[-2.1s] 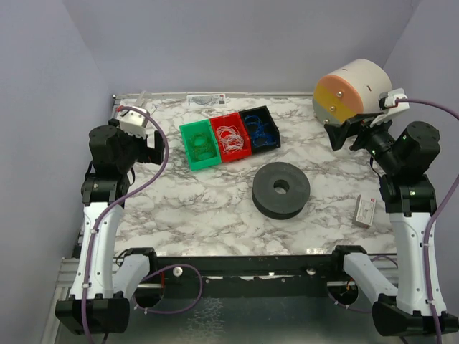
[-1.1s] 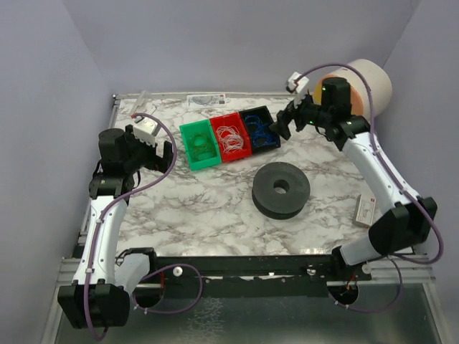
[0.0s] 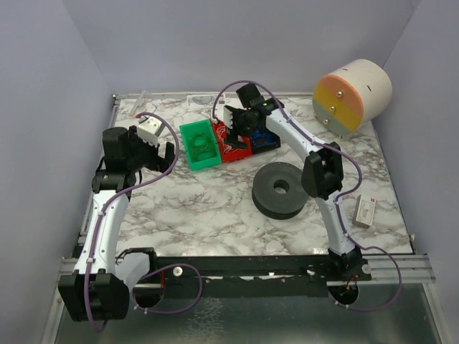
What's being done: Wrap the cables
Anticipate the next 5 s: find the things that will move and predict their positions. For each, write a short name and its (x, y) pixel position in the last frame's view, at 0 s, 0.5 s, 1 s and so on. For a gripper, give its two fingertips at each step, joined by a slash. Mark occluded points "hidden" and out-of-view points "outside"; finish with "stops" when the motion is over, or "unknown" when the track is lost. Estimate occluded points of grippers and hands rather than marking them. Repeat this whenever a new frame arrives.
robot's right gripper: (232, 148)/(232, 126) (232, 145)/(233, 123) (233, 148)/(233, 126) (236, 150)/(235, 128) (234, 145)/(234, 123) (234, 146)/(234, 124) (231, 140)/(231, 130) (231, 141)/(231, 127) (231, 132)/(231, 132) (232, 138)/(234, 123) (232, 141)/(233, 128)

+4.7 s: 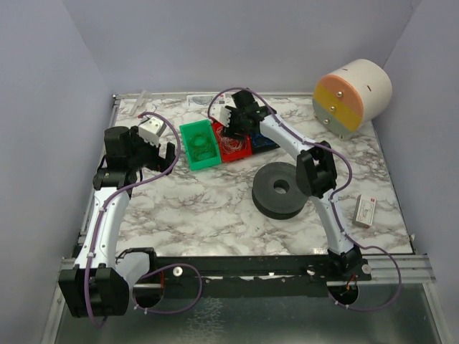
white cable: (230, 141) (232, 141) (238, 120) (279, 136) (310, 147) (317, 150) (312, 150) (301, 146) (293, 148) (290, 164) (288, 176)
green bin with green cables: (200, 145) (200, 145) (200, 145) (200, 145) (200, 144) (200, 137) (201, 127) (200, 125) stops
red bin with white cables: (230, 137) (230, 137) (230, 137) (230, 137) (230, 136) (231, 131) (231, 125) stops
black bin with blue cables: (260, 129) (260, 129) (260, 129) (260, 129) (260, 129) (260, 126) (261, 121) stops
robot's left gripper: (155, 146)/(177, 158) (155, 146)/(177, 158) (155, 146)/(177, 157) (177, 148)/(198, 160) (205, 152)/(219, 171) (202, 142)/(215, 158) (200, 130)/(214, 145) (221, 113)/(239, 132) (263, 132)/(278, 154) (268, 148)/(281, 170) (265, 147)/(278, 168)
robot's right gripper: (233, 137)/(235, 122) (232, 138)/(233, 132) (238, 113)/(238, 113) (294, 103)/(294, 103) (327, 130)/(327, 130) (333, 137)/(333, 137) (331, 143)/(331, 143) (313, 130)/(313, 130) (293, 136)/(294, 136) (289, 159)/(292, 158) (285, 174)/(295, 167)

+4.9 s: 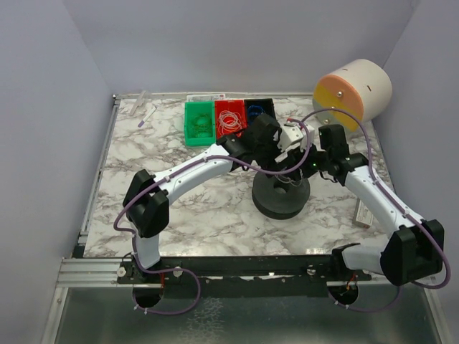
white cable: (288, 176) (288, 177) (288, 176) (288, 174) (289, 174) (290, 174) (286, 171) (281, 167) (276, 164) stops
robot's left gripper: (264, 147)/(278, 168) (272, 149)/(284, 168) (272, 147)/(281, 165) (269, 148)/(278, 170) (280, 148)/(289, 176) (276, 146)/(290, 169) (284, 146)/(295, 162) (280, 154)/(281, 157) (266, 141)/(266, 141) (262, 135)/(262, 135) (266, 138)/(266, 138)
robot's right gripper: (285, 173)/(295, 167) (292, 173)/(295, 171) (292, 172)/(292, 172) (287, 161)/(287, 161) (283, 147)/(283, 147) (279, 147)/(279, 147) (279, 149)/(279, 149) (283, 152)/(283, 152) (287, 143)/(288, 143) (282, 144)/(294, 142) (275, 138)/(281, 140)

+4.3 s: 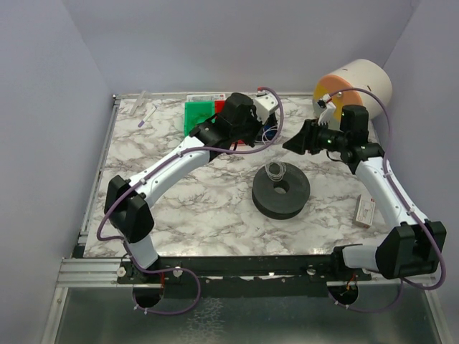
robot's left gripper: (260, 133)/(260, 133) (264, 137)/(264, 137) (266, 138)/(266, 138) (262, 136)/(262, 136) (245, 129)/(245, 129) (226, 114)/(226, 114) (221, 111)/(221, 111) (218, 101)/(218, 101) (217, 107)/(217, 107) (206, 90)/(206, 90) (196, 75)/(196, 75)
robot's right gripper: (284, 145)/(292, 143) (276, 140)/(288, 141) (275, 137)/(277, 138) (284, 130)/(284, 130) (299, 119)/(299, 119) (302, 118)/(303, 118) (279, 141)/(295, 130) (267, 167)/(273, 142) (264, 172)/(266, 146) (260, 155)/(273, 134) (268, 114)/(290, 102)

